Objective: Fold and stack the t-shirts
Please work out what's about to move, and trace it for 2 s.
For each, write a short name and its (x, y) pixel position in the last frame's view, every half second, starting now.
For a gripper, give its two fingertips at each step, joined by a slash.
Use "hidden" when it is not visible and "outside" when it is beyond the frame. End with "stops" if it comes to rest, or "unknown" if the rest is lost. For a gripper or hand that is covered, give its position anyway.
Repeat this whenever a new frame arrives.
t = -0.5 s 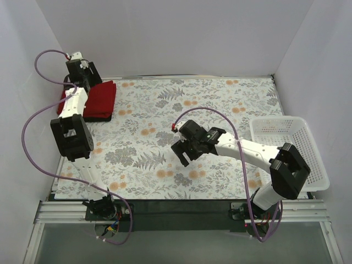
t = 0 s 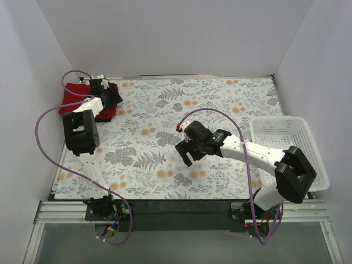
robot's left gripper: (114, 104)/(123, 100) (105, 88)/(121, 79) (70, 115)/(89, 101) (67, 149)/(85, 137) (77, 144)/(93, 132)
robot's right gripper: (185, 162)/(198, 152) (197, 141)/(214, 134) (227, 126)/(250, 123) (241, 131)/(266, 130) (245, 131)/(271, 131)

